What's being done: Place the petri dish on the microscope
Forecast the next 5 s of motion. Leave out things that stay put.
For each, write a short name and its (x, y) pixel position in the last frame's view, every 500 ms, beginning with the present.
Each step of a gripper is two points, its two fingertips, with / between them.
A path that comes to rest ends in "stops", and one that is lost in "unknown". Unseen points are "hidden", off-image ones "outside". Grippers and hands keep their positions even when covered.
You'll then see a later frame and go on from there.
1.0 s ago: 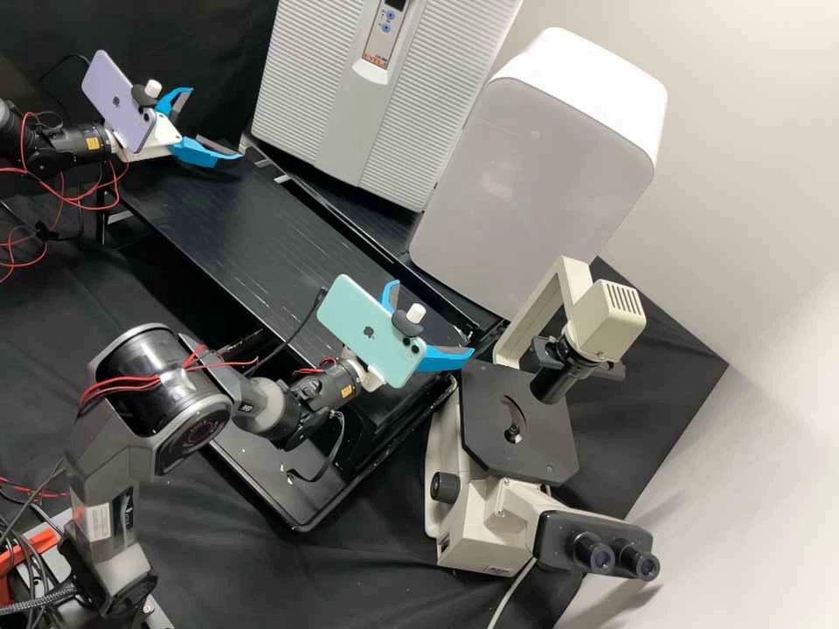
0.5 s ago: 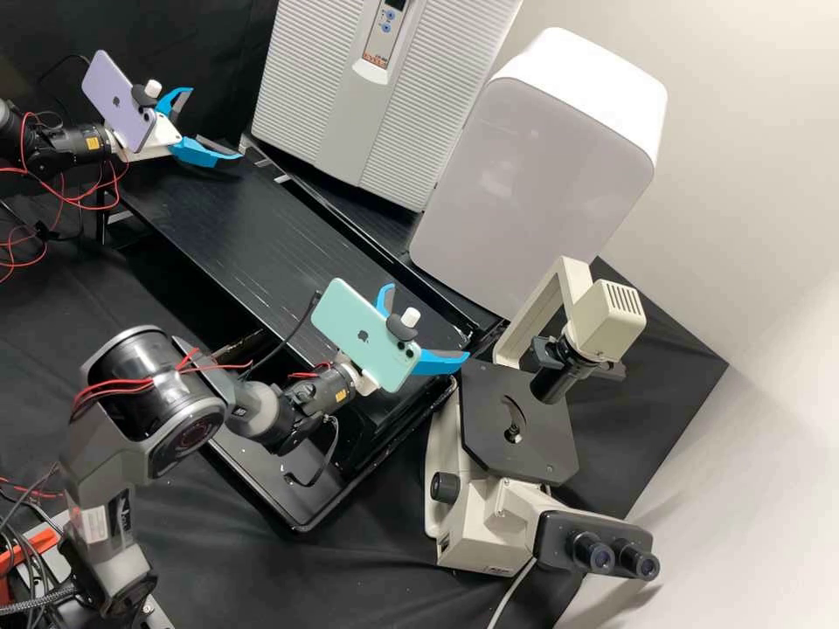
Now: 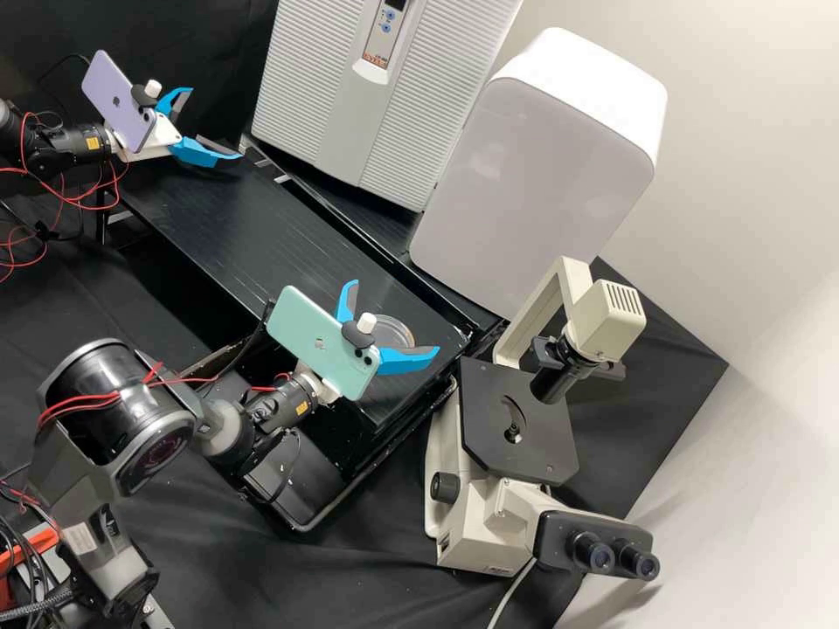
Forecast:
clear petri dish: (384, 341) (384, 341) (385, 341) (386, 341) (394, 342) (419, 352) (469, 380) (494, 394) (499, 401) (509, 426) (511, 421)
right gripper: (358, 280)/(439, 349) (351, 303)/(429, 368) (357, 304)/(427, 364) (362, 306)/(426, 360) (374, 307)/(433, 360) (402, 313)/(460, 372) (455, 343)/(508, 404) (482, 356)/(532, 418) (489, 360)/(538, 424) (501, 385)/(547, 455) (502, 380)/(548, 449)

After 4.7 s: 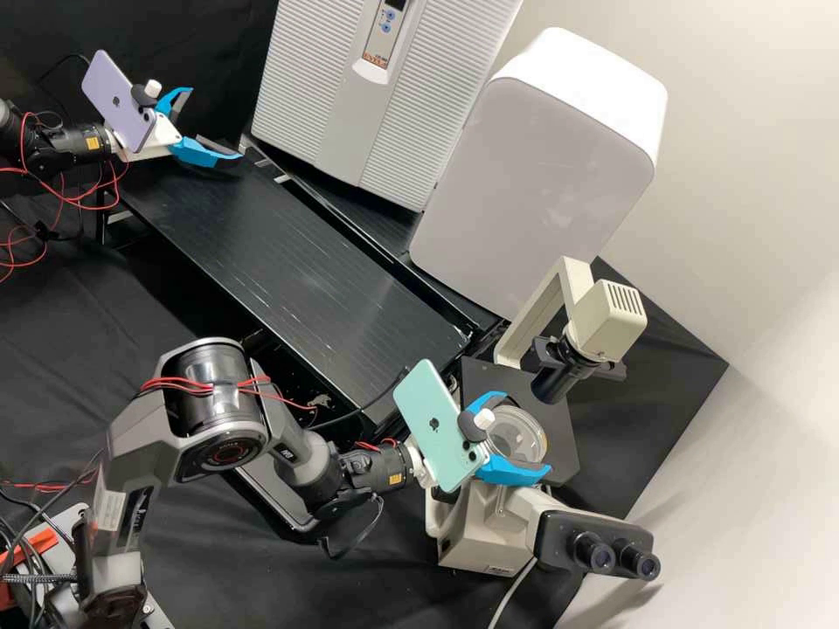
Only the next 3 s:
clear petri dish: (513, 436) (509, 410) (513, 408) (518, 412) stops
right gripper: (506, 394)/(551, 468) (499, 370)/(546, 437) (501, 367)/(551, 436) (505, 368)/(557, 442) (504, 369)/(558, 449) (479, 363)/(536, 461) (464, 360)/(523, 468)

